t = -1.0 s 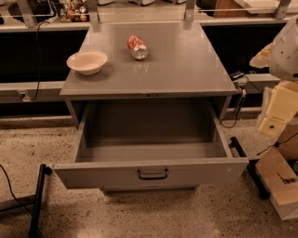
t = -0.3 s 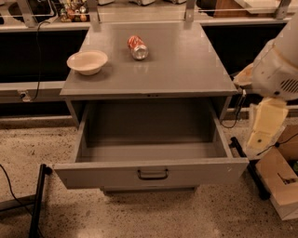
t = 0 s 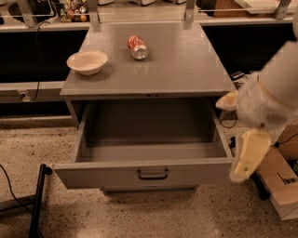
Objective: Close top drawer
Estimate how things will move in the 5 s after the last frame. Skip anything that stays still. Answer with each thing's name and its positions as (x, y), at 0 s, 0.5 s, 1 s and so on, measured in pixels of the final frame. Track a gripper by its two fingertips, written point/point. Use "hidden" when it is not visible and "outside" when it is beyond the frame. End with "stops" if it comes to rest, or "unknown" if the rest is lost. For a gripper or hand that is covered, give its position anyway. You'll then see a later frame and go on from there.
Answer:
robot gripper with cream fingers: (217, 104)/(236, 179) (217, 111)/(233, 185) (211, 126)/(222, 195) (201, 141)/(208, 205) (199, 149)/(205, 208) (196, 164)/(201, 207) (197, 187)/(197, 196) (192, 188)/(192, 194) (183, 190)/(183, 195) (173, 188)/(173, 193) (172, 186)/(172, 192)

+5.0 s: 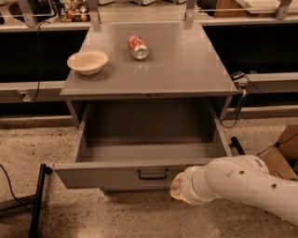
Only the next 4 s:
gray drawer with black handle: (151, 142) (151, 139) (150, 129) (150, 126) (149, 119) (149, 113) (149, 107) stops
robot gripper with cream fingers: (172, 186)/(172, 192) (173, 174)/(173, 180) (173, 158)/(173, 164) (174, 153)/(173, 159) (177, 139)/(176, 145) (183, 130)/(182, 136) (188, 124)/(187, 129) (189, 124)/(188, 130) (188, 128)/(187, 133)

